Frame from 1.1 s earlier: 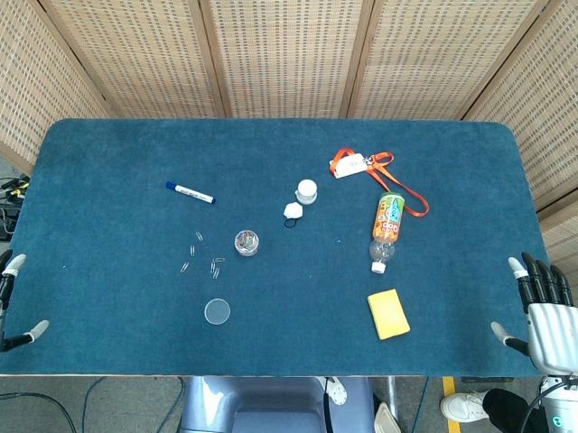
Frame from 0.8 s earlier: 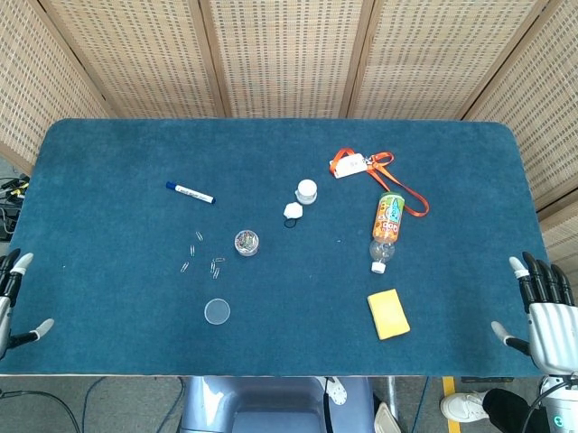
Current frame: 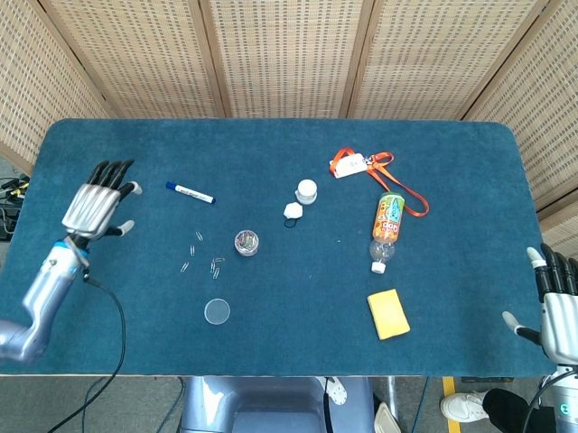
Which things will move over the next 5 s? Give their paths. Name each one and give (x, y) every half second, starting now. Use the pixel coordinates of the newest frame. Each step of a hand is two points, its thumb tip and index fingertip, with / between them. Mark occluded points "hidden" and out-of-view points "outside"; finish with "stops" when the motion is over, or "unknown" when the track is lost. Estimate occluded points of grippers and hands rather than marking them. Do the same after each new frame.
small metal paper clip: (199, 235) (199, 235) (199, 235) (199, 235) (199, 235) (200, 235) (196, 234) (224, 228) hidden hidden hidden
left robot hand: (132, 223)/(139, 191) (177, 226)/(186, 210) (193, 239)/(201, 227) (196, 237)/(202, 227) (198, 237)/(201, 231) (199, 237)/(201, 233) (194, 235)/(196, 231) (222, 229)/(223, 225) (235, 239)/(240, 225) (240, 246)/(255, 216) (239, 246)/(260, 193)
right robot hand: (505, 314)/(529, 249) (511, 313)/(537, 249) (511, 315)/(537, 251) (515, 314)/(543, 251) (514, 314)/(541, 250) (514, 314)/(541, 250) (516, 315)/(544, 251) stops

